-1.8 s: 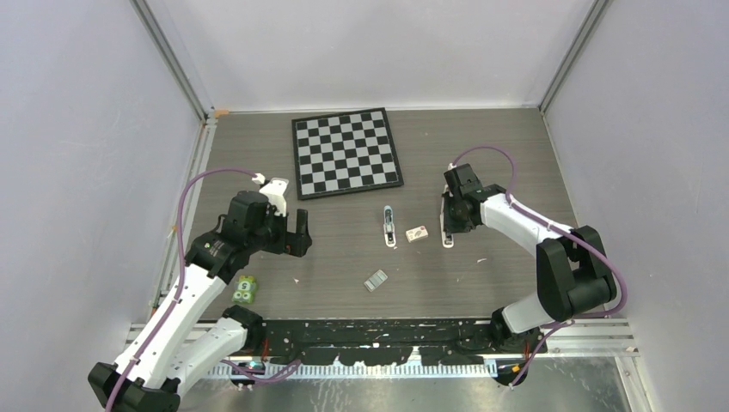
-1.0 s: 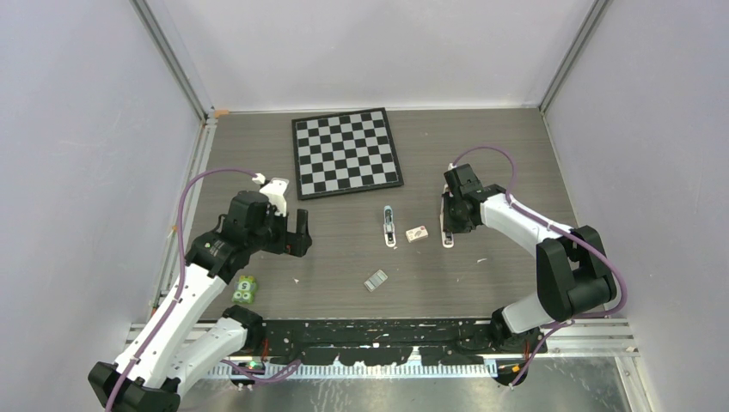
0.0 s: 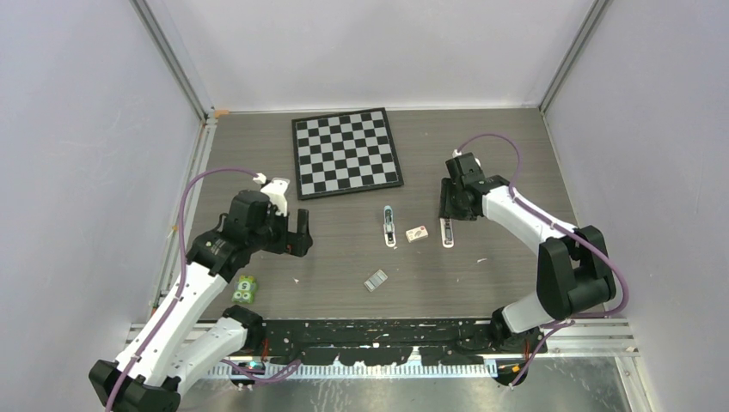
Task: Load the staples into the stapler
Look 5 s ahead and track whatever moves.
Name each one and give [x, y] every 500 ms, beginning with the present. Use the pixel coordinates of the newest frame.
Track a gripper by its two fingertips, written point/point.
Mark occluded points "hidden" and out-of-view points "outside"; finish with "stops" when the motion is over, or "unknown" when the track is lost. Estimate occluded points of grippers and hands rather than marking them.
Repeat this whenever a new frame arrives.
white stapler: [447, 215] [447, 215] [447, 215] [448, 215] [412, 224] [381, 238] [369, 244] stops
robot's left gripper: [279, 234]/[312, 241] [283, 235]/[314, 240] [283, 235]/[314, 240] [297, 239]/[324, 239] [305, 240]/[328, 233] [308, 246]/[321, 230] [309, 248]/[320, 234] [316, 242]/[326, 230] [336, 232]/[344, 224] [332, 230]/[341, 223] [327, 224]/[337, 218]
robot's right gripper: [443, 216]/[459, 217] [443, 217]/[455, 218] [445, 220]/[452, 220] [447, 217]/[455, 217] [407, 225]/[414, 222] [372, 243]/[377, 238] [364, 251]/[369, 244] [362, 237]/[372, 227] [377, 248]/[385, 244] [387, 240]/[397, 236] [385, 243]/[395, 241]

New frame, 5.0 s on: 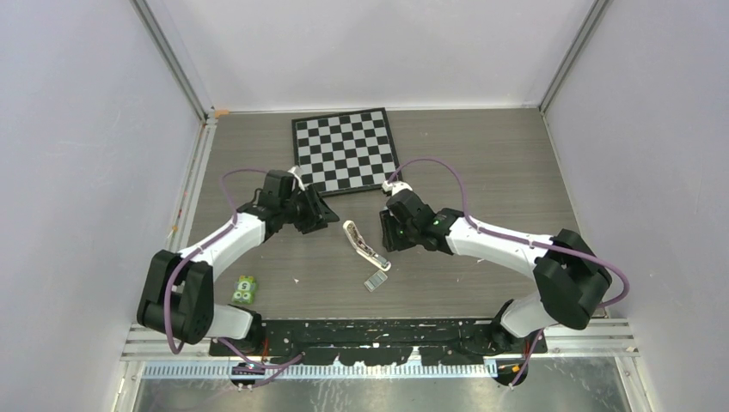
white stapler: [366, 246] [367, 247] [370, 249] [372, 252] [373, 255] [375, 256] [375, 256] [375, 256] [375, 256] [375, 255] [387, 244]
robot's left gripper: [328, 224]/[338, 218] [337, 232]/[347, 226] [344, 236]/[354, 231] [348, 241]/[357, 236] [350, 243]/[360, 238] [350, 244]/[360, 239] [353, 248]/[362, 245] [350, 252]/[359, 249] [316, 212]/[342, 209] [280, 227]/[314, 228] [272, 232]/[307, 236]
robot's right gripper: [384, 244]/[394, 241] [376, 252]/[386, 249] [375, 253]/[384, 251] [376, 255]/[385, 252] [380, 246]/[389, 244] [386, 242]/[398, 239] [384, 254]/[390, 253] [383, 257]/[389, 256] [375, 248]/[392, 243] [366, 257]/[380, 250] [379, 244]/[388, 239]

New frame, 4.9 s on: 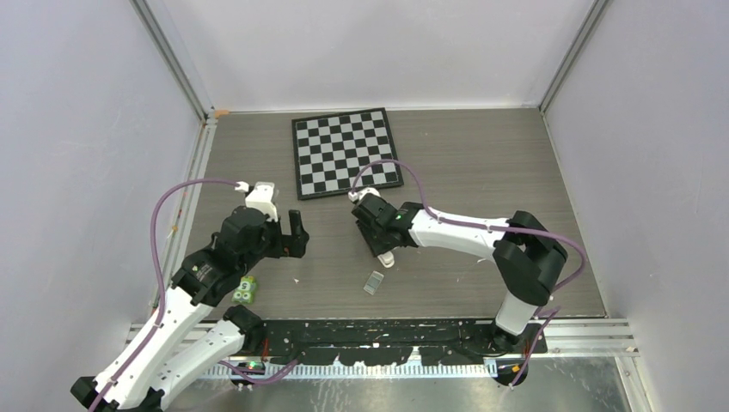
white stapler: [379, 250] [439, 201] [443, 204] [444, 205] hidden [444, 205] stops
robot's right gripper: [375, 248]/[385, 243] [433, 197]/[444, 196] [441, 203]/[451, 203] [438, 203]/[454, 203] [401, 227]/[415, 222] [369, 270]/[380, 261] [366, 280]/[375, 272] [362, 287]/[371, 278] stops

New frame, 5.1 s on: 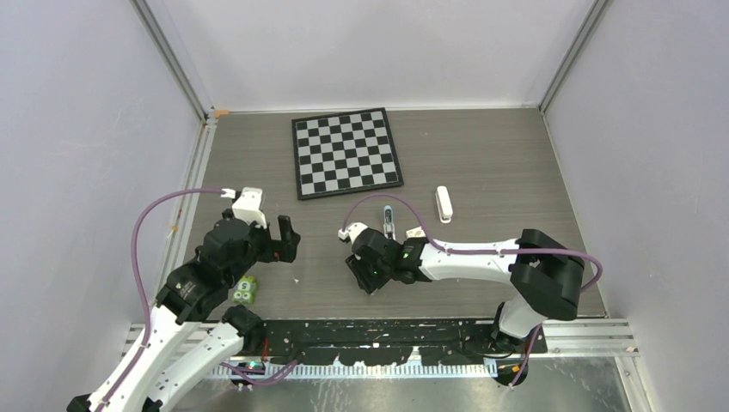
robot's left gripper: [264, 230]/[300, 235] [308, 256]/[327, 257] [337, 278]/[343, 276] [355, 290]/[359, 290] [359, 287]/[362, 287] [361, 278]/[365, 278] [356, 279]/[359, 278] [355, 286]/[358, 285] [364, 288]/[366, 288] stops
robot's right gripper: [361, 285]/[370, 277] [365, 277]/[375, 269] [379, 261]/[390, 256] [378, 266]/[389, 261] [383, 263]/[394, 259] [385, 261]/[397, 258] [371, 266]/[383, 263] [367, 273]/[379, 270] [366, 276]/[377, 274] stops

